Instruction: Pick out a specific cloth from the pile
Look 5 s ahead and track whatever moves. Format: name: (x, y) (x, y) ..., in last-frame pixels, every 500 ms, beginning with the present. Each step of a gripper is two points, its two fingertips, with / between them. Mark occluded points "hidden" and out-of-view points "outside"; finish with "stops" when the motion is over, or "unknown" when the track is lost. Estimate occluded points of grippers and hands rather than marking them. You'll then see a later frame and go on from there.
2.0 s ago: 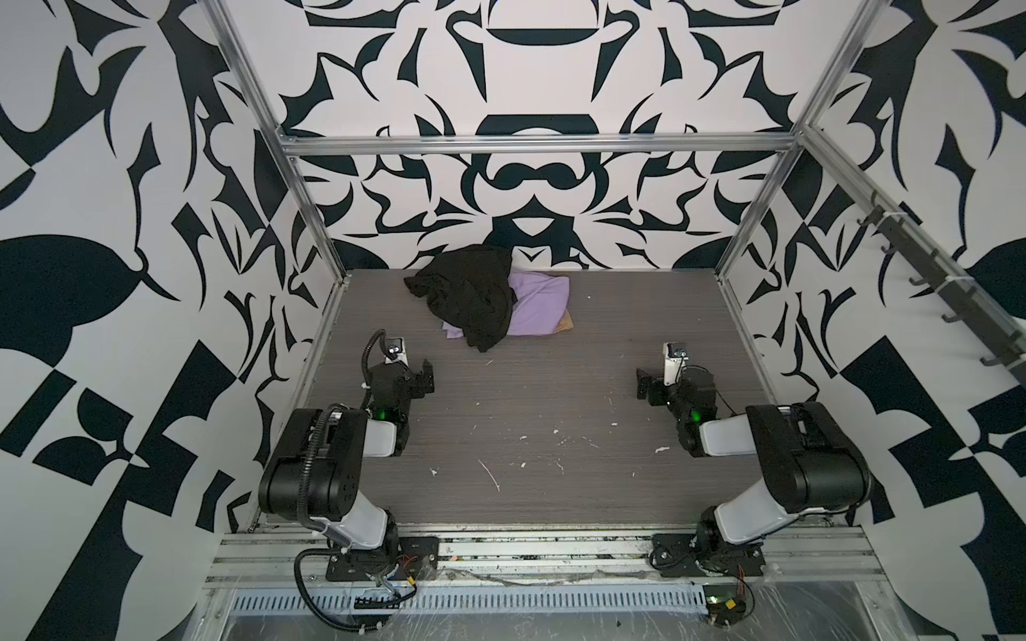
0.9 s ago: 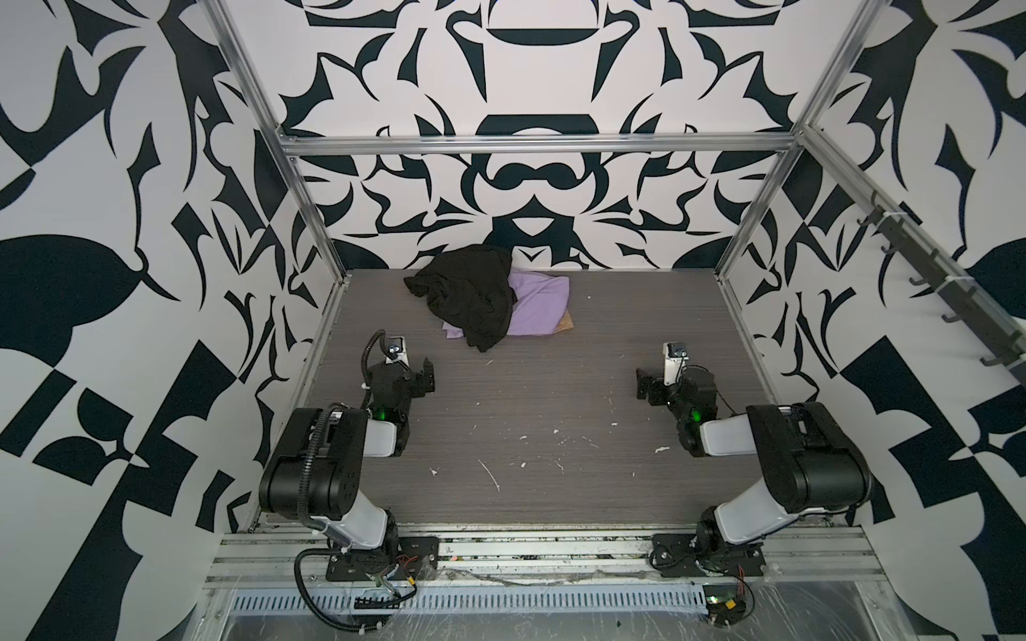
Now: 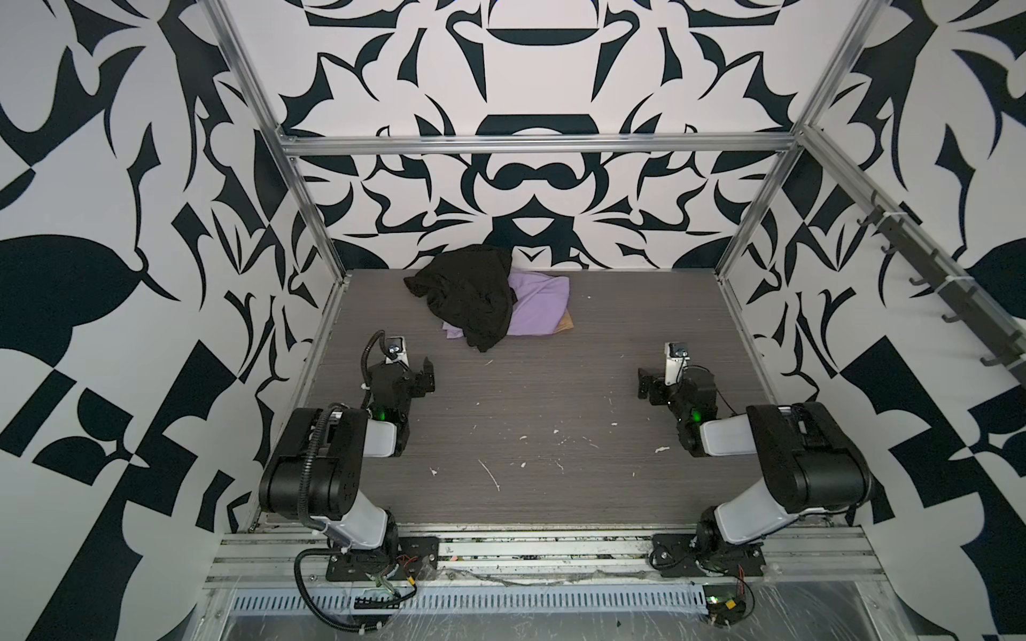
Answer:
robot's left gripper: (385, 362)/(425, 359) (387, 360)/(428, 358) (375, 335)/(418, 326) (393, 346)/(432, 334) (415, 348)/(451, 333) (440, 346)/(471, 330) (450, 345)/(478, 327) stops
robot's right gripper: (641, 371)/(679, 369) (641, 366)/(680, 365) (646, 341)/(685, 344) (628, 336)/(659, 349) (606, 324)/(628, 344) (582, 317)/(599, 335) (561, 305)/(574, 317) (556, 302)/(567, 312) (556, 304)/(565, 312) (550, 298)/(556, 303) (553, 300)/(553, 301)

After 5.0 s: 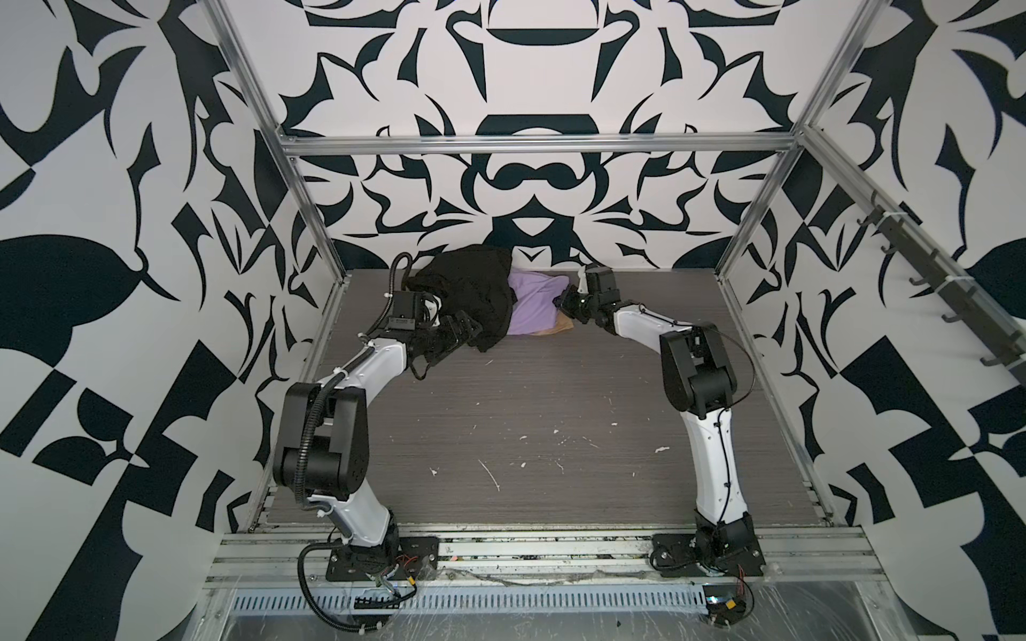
purple cloth: (519, 304) (519, 303) (518, 300) (517, 299) (516, 297) (514, 294) (512, 292) (508, 289) (504, 287) stops
robot's right gripper: (553, 300)/(553, 301) (551, 298)/(552, 298) (549, 288)/(549, 289) (546, 291)/(547, 292) (541, 289)/(541, 289) (536, 280)/(536, 281) (531, 276)/(532, 277) (524, 265)/(524, 265) (518, 256)/(518, 256) (512, 247)/(513, 247) (509, 240)/(509, 240)

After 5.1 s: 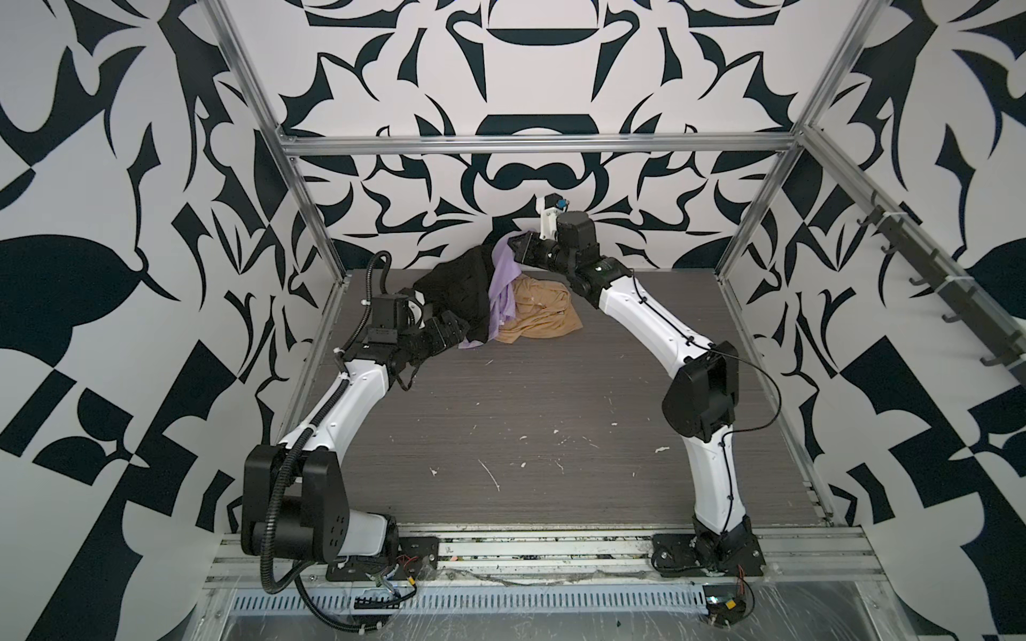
purple cloth: (497, 290) (495, 290) (496, 290) (508, 293) (508, 290) (509, 282) (521, 275) (541, 276) (554, 290) (559, 307) (554, 320)
robot's left gripper: (437, 343)/(467, 325) (436, 341)/(466, 324) (435, 341)/(466, 324) (435, 341)/(465, 324) (435, 341)/(465, 324) (434, 339)/(465, 323) (433, 336)/(464, 320) (432, 331)/(463, 316) (439, 323)/(469, 315) (474, 321)/(502, 329) (507, 309)/(540, 330)
robot's right gripper: (508, 240)/(509, 240) (506, 239)/(506, 239) (505, 234)/(506, 234) (508, 217)/(509, 217) (511, 209)/(512, 210) (522, 192)/(523, 192) (531, 180)/(532, 180) (550, 162)/(551, 162) (564, 176)/(564, 176) (573, 198)/(573, 198) (562, 212)/(563, 212)

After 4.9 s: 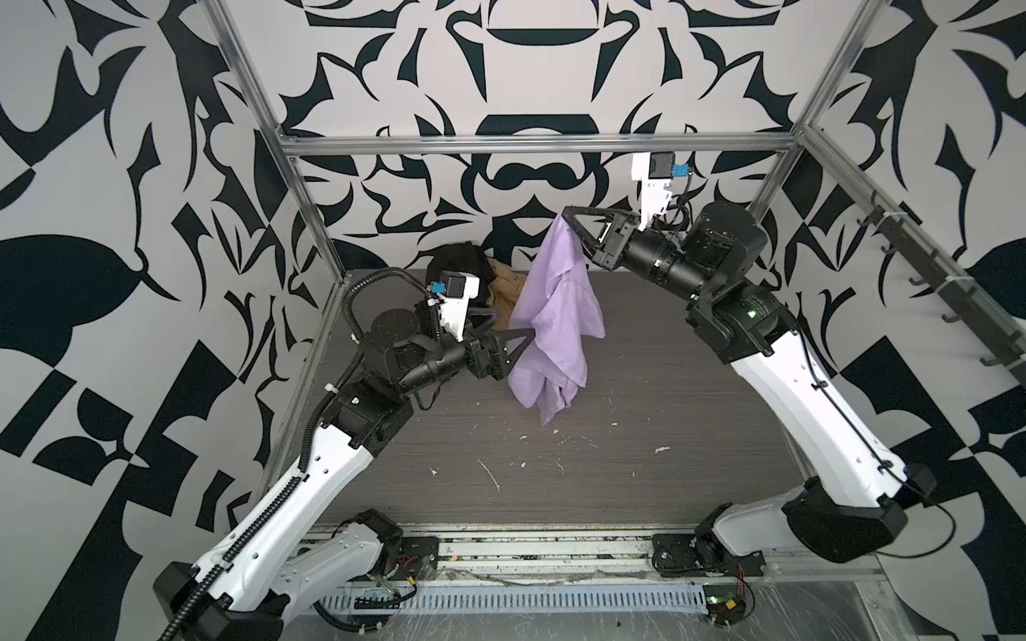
purple cloth: (555, 320) (549, 318) (548, 321) (537, 327) (534, 341) (527, 365) (526, 356) (526, 347) (527, 354) (532, 397) (523, 423)
robot's left gripper: (503, 313)/(535, 333) (514, 288)/(554, 303) (537, 281)/(560, 290) (544, 288)/(547, 289) (540, 295)/(542, 296) (538, 304)/(541, 305) (534, 297)/(537, 298) (534, 294)/(537, 295) (544, 296)/(546, 298) (552, 344)/(554, 346) (536, 375)/(538, 376)
robot's right gripper: (564, 211)/(564, 211) (558, 215)/(559, 215) (556, 215)/(557, 215) (566, 214)/(566, 214) (561, 241)/(562, 241) (546, 289)/(547, 289) (548, 286)/(559, 286) (589, 279)/(601, 276) (607, 297)/(624, 284) (616, 322)/(633, 308) (615, 348)/(634, 337)

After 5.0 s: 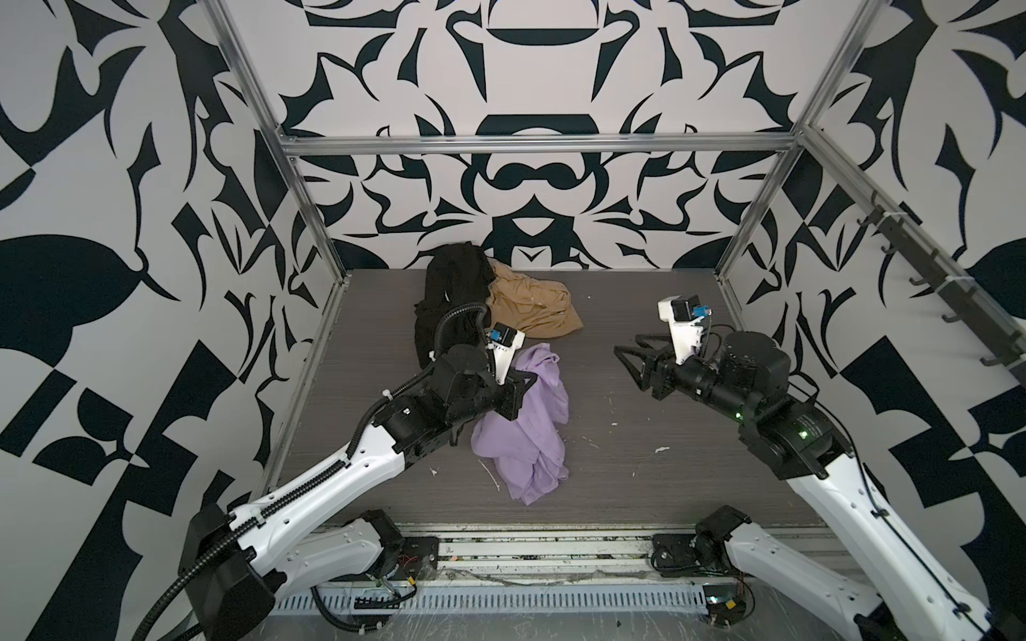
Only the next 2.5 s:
purple cloth: (523, 425) (515, 435) (520, 449) stops
robot's left gripper: (533, 375)/(536, 377) (511, 395)/(513, 397) (545, 438)/(548, 440) (536, 434)/(563, 452) (480, 376)/(525, 388) (389, 379)/(432, 380)
robot's right gripper: (615, 348)/(634, 338) (607, 357)/(626, 348) (609, 360)/(627, 352) (608, 369)/(625, 362) (633, 378)/(661, 372) (642, 391)/(672, 386)

